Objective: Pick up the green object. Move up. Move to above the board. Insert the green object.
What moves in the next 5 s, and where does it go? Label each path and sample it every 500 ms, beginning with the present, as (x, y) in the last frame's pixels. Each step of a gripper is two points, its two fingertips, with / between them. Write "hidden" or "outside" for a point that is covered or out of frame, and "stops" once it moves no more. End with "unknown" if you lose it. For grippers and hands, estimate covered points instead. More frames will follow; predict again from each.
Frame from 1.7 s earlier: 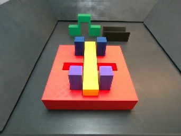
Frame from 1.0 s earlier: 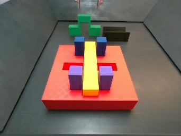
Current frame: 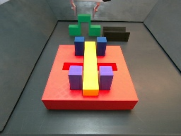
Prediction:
green arch-shaped block: (85, 25) (85, 25) (84, 25) (83, 25) (83, 24) (84, 22) (85, 20) (86, 19) hidden hidden hidden
gripper: (93, 16)/(76, 15) (91, 22)/(74, 20) (90, 23)/(74, 21) (90, 23)/(74, 22) (87, 22)/(79, 21) (88, 21)/(80, 20) (88, 19)/(81, 19) (88, 9)/(80, 9) outside outside outside

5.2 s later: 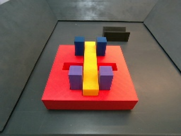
green arch-shaped block: hidden hidden hidden (93, 29) (92, 35) (91, 42) (89, 49) (90, 50) (90, 50) (89, 52) (89, 53)
gripper: outside outside outside (102, 22)/(85, 23) (103, 27)/(87, 29) (102, 37)/(87, 38) (95, 47)/(81, 47) (98, 47)/(84, 48) (97, 47)/(83, 48) (95, 50)/(81, 51) (98, 52)/(84, 52)

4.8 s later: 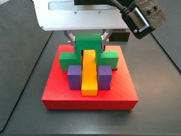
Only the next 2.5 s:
green arch-shaped block: (89, 53) (90, 54) (91, 54) (92, 54) (90, 55) (90, 57)
gripper: (95, 51)/(82, 51) (98, 54)/(84, 54) (98, 51)/(85, 51) (98, 52)/(85, 52) (97, 51)/(84, 51) (95, 54)/(82, 54)

